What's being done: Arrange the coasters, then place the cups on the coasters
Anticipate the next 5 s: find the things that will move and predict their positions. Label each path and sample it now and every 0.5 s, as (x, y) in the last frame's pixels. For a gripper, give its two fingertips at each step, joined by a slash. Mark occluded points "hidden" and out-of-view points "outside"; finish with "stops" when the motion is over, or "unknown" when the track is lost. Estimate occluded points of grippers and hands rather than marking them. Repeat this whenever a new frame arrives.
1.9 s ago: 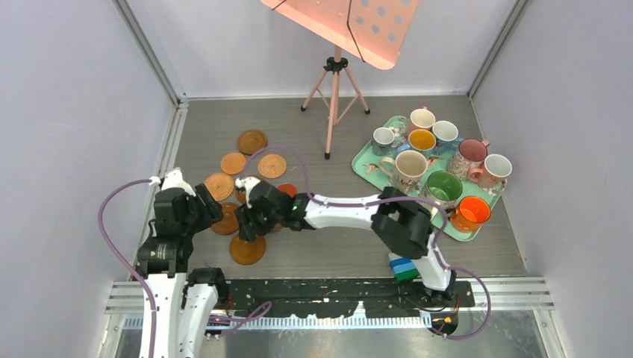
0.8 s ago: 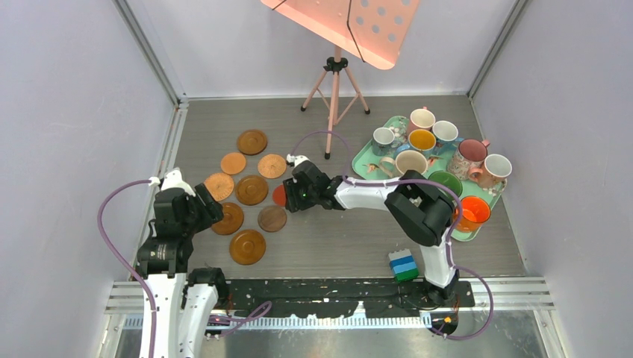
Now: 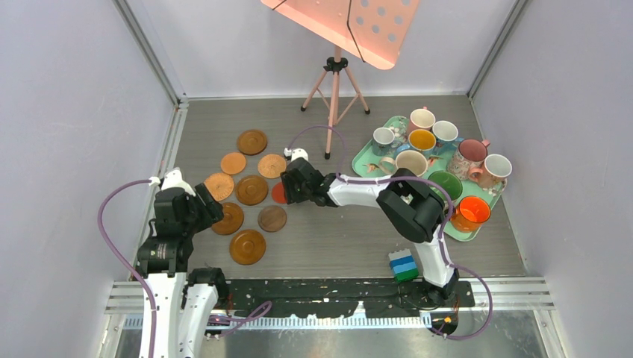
tall cream mug: (408, 170) (408, 170) (408, 170) (408, 170) (407, 172) (406, 175) (406, 175) (405, 177) (376, 180) (339, 220) (328, 231)
robot's left gripper: (202, 213)/(220, 205) (211, 213)/(231, 205) (238, 209)/(262, 207) (233, 208)/(259, 208) (226, 207)/(254, 206) (224, 207)/(253, 206) (221, 208)/(250, 206) (217, 209)/(246, 206) (217, 209)/(246, 206) (216, 211)/(245, 207) (229, 214)/(255, 210)
robot's right gripper: (287, 195)/(297, 191) (297, 193)/(309, 188) (344, 187)/(373, 180) (402, 179)/(428, 180) (395, 165)/(411, 163) (393, 167)/(406, 165) (392, 171)/(401, 169) (397, 169)/(399, 169) (369, 175)/(371, 174) (334, 226)/(335, 225) (318, 239)/(323, 232)

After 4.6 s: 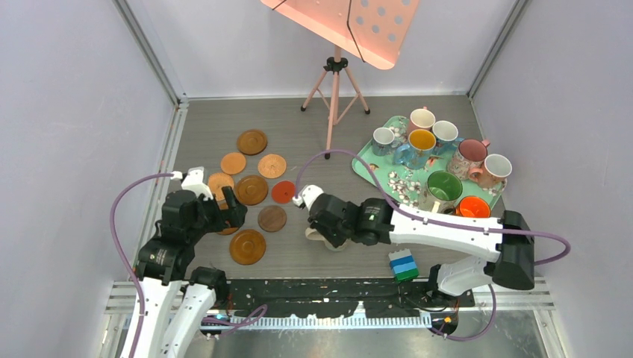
tall cream mug: (328, 231) (328, 231) (328, 231) (329, 231) (330, 230) (332, 231) (300, 205) (245, 157) (235, 147) (228, 139) (237, 128)
robot's left gripper: (216, 211)/(246, 207) (236, 215)/(260, 212) (270, 218)/(289, 226) (292, 211)/(306, 227) (310, 219)/(315, 238) (316, 236)/(317, 244) (296, 222)/(299, 227) (239, 174)/(244, 175) (218, 168)/(223, 167) (221, 155)/(226, 154) (230, 135)/(234, 135)
robot's right gripper: (327, 233)/(329, 231) (314, 237)/(323, 225) (324, 218)/(338, 204) (377, 201)/(394, 191) (385, 203)/(402, 193) (391, 204)/(408, 195) (382, 213)/(404, 202) (370, 222)/(397, 207) stops

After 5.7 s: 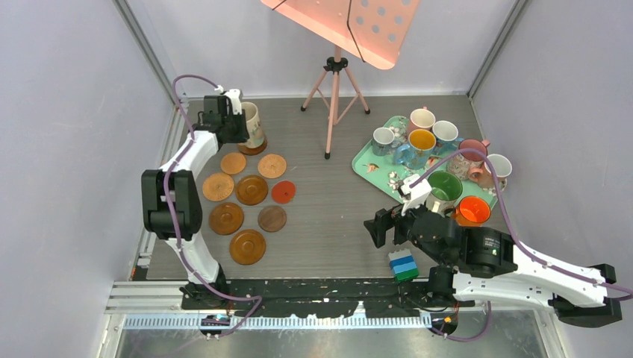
robot's left gripper: (243, 135)/(247, 135) (242, 137)/(247, 137) (241, 137)/(246, 137) (240, 131)/(246, 131) (235, 132)/(248, 132) (216, 129)/(245, 128) (223, 173)/(253, 176) (216, 201)/(247, 205) stops
robot's right gripper: (365, 222)/(392, 208) (367, 220)/(394, 206) (368, 218)/(396, 204) (368, 218)/(396, 204) (368, 218)/(395, 204) (366, 213)/(395, 202) (379, 189)/(406, 185) (370, 155)/(383, 150) (368, 150)/(380, 143) (372, 146)/(383, 139) (376, 144)/(379, 142)

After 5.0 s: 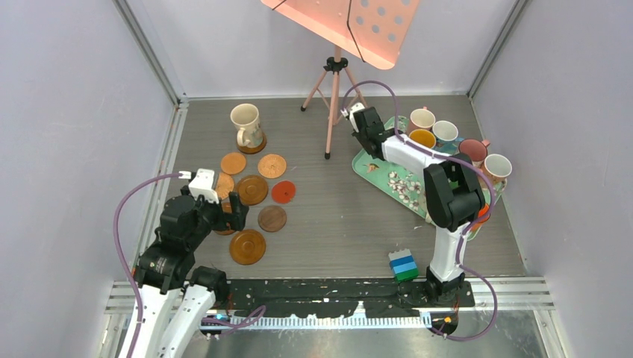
small grey-blue cup: hidden hidden hidden hidden (334, 215) (334, 215) (334, 215) (315, 202) (287, 183) (249, 168) (222, 153)
robot's left gripper: (217, 201)/(248, 206) (212, 201)/(243, 203) (211, 205)/(243, 205) (230, 209)/(256, 210) (243, 213)/(264, 213) (288, 203)/(302, 206) (318, 199)/(327, 202) (323, 206)/(324, 207) (301, 191)/(302, 191) (228, 171)/(229, 171) (205, 157)/(205, 156)
robot's right gripper: (376, 144)/(379, 142) (367, 145)/(368, 144) (332, 192)/(333, 191) (324, 218)/(325, 216) (321, 219)/(331, 210) (356, 206)/(369, 198) (379, 205)/(392, 199) (378, 209)/(391, 202) (374, 210)/(392, 202) (371, 212)/(399, 200) (374, 212)/(402, 201)

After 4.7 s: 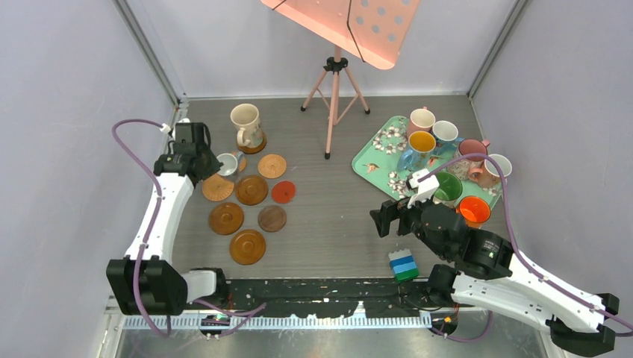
small grey-blue cup: (228, 164) (218, 147) (223, 150) (227, 153) stops
robot's left gripper: (213, 169)/(214, 168) (205, 152)/(206, 152) (210, 153)/(210, 153) (213, 156)/(213, 156) (216, 157)/(216, 156) (211, 160)/(222, 148) (210, 154)/(231, 144) (242, 199)/(265, 194) (248, 207)/(271, 206) (249, 208)/(271, 208) (242, 212)/(266, 210)
robot's right gripper: (371, 212)/(399, 200) (375, 212)/(403, 202) (375, 211)/(403, 200) (375, 210)/(403, 200) (375, 210)/(404, 200) (374, 209)/(403, 199) (379, 184)/(410, 177) (405, 150)/(427, 150) (408, 136)/(423, 136) (408, 146)/(415, 145) (410, 149)/(412, 148)

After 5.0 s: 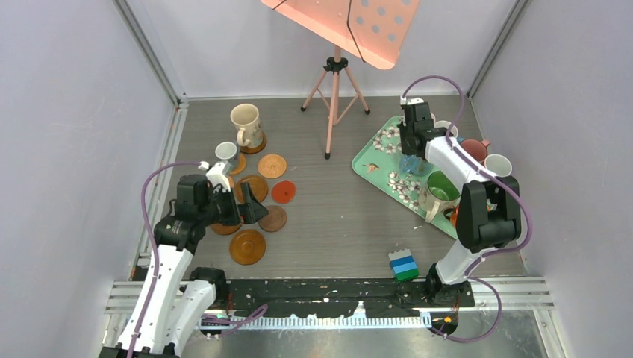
blue mug with yellow inside: (416, 155) (396, 159) (350, 210) (325, 235) (320, 236) (320, 236) (317, 230) (311, 222) (304, 209) (285, 178) (274, 161)
robot's left gripper: (242, 212)/(267, 210) (236, 211)/(262, 209) (235, 213)/(261, 210) (243, 215)/(265, 212) (264, 221)/(283, 221) (289, 222)/(305, 224) (306, 219)/(312, 221) (300, 216)/(301, 217) (288, 193)/(289, 194) (266, 158)/(267, 158) (258, 147)/(259, 147)
robot's right gripper: (410, 148)/(412, 148) (390, 149)/(392, 149) (339, 207)/(341, 206) (313, 242)/(314, 240) (307, 237)/(311, 230) (331, 214)/(338, 207) (357, 216)/(377, 203) (360, 216)/(388, 201) (365, 215)/(394, 203) stops

